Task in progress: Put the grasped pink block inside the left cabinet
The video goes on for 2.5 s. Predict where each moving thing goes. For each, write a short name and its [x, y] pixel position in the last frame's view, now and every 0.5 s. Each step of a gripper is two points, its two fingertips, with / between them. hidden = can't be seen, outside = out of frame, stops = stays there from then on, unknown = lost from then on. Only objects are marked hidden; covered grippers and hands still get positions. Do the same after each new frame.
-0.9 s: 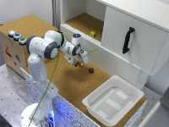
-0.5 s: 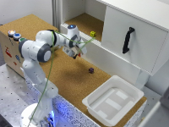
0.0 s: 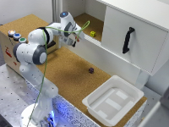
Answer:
pink block: [78, 39] [79, 30] [82, 28] [85, 28] stops
gripper: [79, 37]/[77, 36] [81, 29]/[78, 27] [85, 27]/[82, 26] [86, 26]/[83, 25] [84, 27]/[78, 24] [78, 34]/[72, 31]

